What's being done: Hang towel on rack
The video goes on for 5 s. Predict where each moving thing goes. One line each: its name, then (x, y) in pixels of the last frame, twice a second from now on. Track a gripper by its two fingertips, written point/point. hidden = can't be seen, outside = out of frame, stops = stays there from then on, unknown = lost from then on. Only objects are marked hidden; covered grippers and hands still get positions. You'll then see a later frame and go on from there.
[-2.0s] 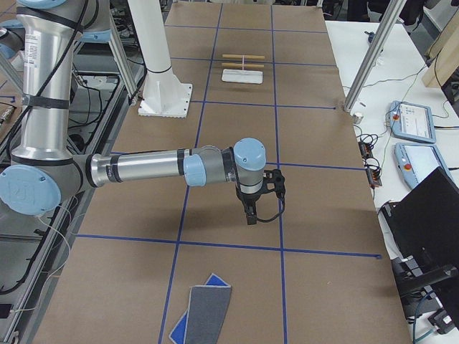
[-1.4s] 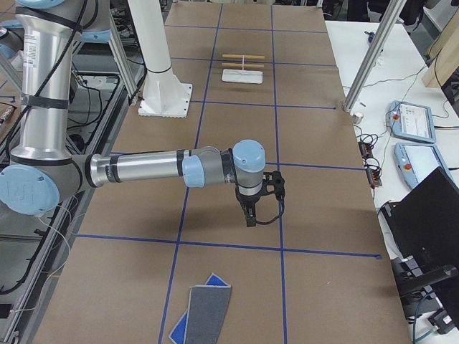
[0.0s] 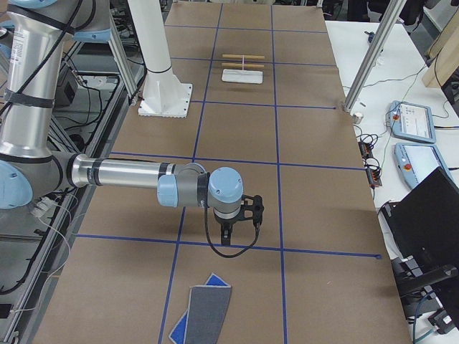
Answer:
robot's right gripper: (228, 215)/(227, 240) (231, 245)/(229, 271) (231, 259)/(228, 286) (224, 266)/(220, 292) (221, 272)/(218, 296) (220, 273)/(218, 293) (219, 276)/(218, 291) (218, 281)/(218, 289) (221, 284)/(221, 284) (232, 272)/(232, 285) (227, 270)/(231, 295)

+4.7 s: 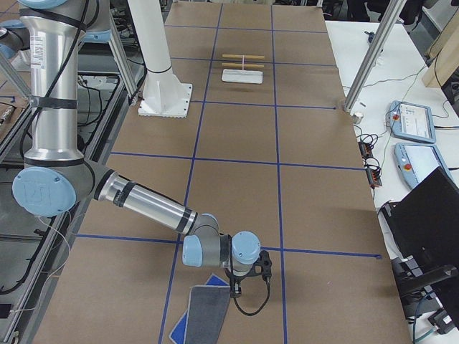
grey and blue towel: (204, 313) (204, 313) (204, 313) (204, 313) (209, 309) (225, 283) (256, 226) (262, 180) (258, 137) (253, 114) (247, 101)
robot's left gripper: outside/(255, 5) outside/(255, 5) outside/(255, 5) outside/(255, 5) outside/(255, 5) outside/(255, 5) (267, 1)/(266, 5) outside outside (284, 1)/outside (276, 7)/outside
robot's right gripper: (231, 269)/(233, 291) (226, 271)/(231, 296) (226, 276)/(233, 296) (227, 281)/(232, 294) (229, 288)/(230, 289) (250, 269)/(250, 269) (271, 210)/(271, 210) (280, 149)/(280, 149) (269, 109)/(269, 109) (261, 89)/(261, 89) (254, 76)/(254, 76)

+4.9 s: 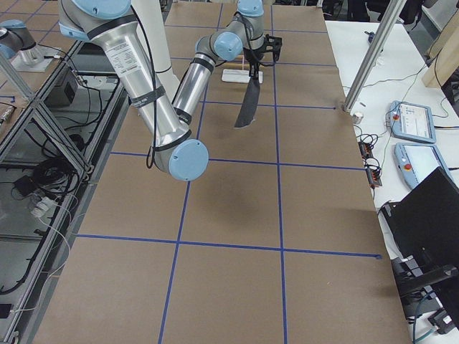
grey and blue towel: (248, 104) (245, 93) (242, 83) (240, 78) (241, 74) (242, 70) (242, 67) stops
robot's left gripper: (279, 6)/outside (267, 11)/outside (260, 18)/(276, 9) (258, 23)/(273, 15) (252, 33)/(269, 27) (246, 35)/(262, 30) (241, 42)/(257, 38) (240, 45)/(254, 42) (243, 47)/(248, 47) stops
robot's right gripper: (256, 79)/(256, 80) (251, 68)/(251, 68) (248, 59)/(248, 59) (243, 53)/(243, 54) (244, 48)/(244, 48) (246, 45)/(246, 46) (247, 42)/(247, 43) (247, 41)/(247, 41) (247, 41)/(247, 42) (247, 39)/(246, 45) (242, 37)/(241, 53)

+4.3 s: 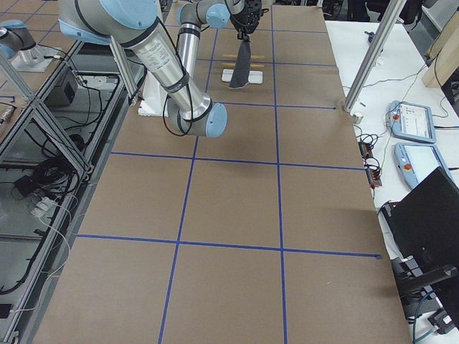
grey and blue towel: (241, 66) (242, 65) (244, 65) (245, 66) (251, 62) (253, 62) (253, 64) stops
robot's left gripper: (245, 47)/(246, 47) (246, 47)/(246, 47) (243, 50)/(243, 50) (238, 51)/(238, 51) (247, 46)/(247, 46) (251, 44)/(251, 44) (251, 45)/(251, 45) (251, 46)/(251, 45) (253, 44)/(253, 42) (272, 26)/(272, 25) (284, 3)/(283, 7)
robot's right gripper: (247, 41)/(247, 42) (245, 35)/(244, 48) (238, 50)/(237, 66) (240, 69)/(240, 84) (244, 84)/(246, 99) (248, 94)/(249, 108) (248, 107)/(249, 122) (248, 126)/(249, 142) (249, 131)/(250, 149) (248, 147)/(250, 166) (250, 162)/(253, 181)

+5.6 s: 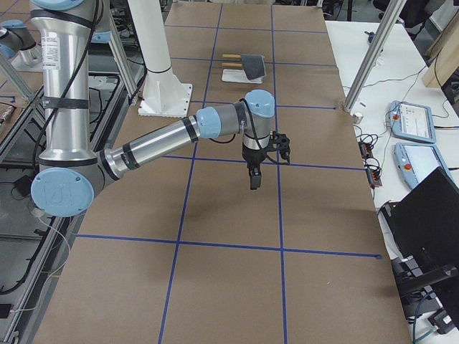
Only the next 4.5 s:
robot's left gripper: outside outside outside outside/(269, 4) outside/(270, 5) stops
robot's right gripper: (250, 169)/(253, 189) (250, 175)/(252, 195) (246, 186)/(247, 208) (245, 194)/(246, 215) (247, 190)/(248, 212) (244, 194)/(245, 216) (240, 199)/(239, 221) (241, 198)/(240, 220) (240, 199)/(240, 221) (241, 205)/(239, 228)

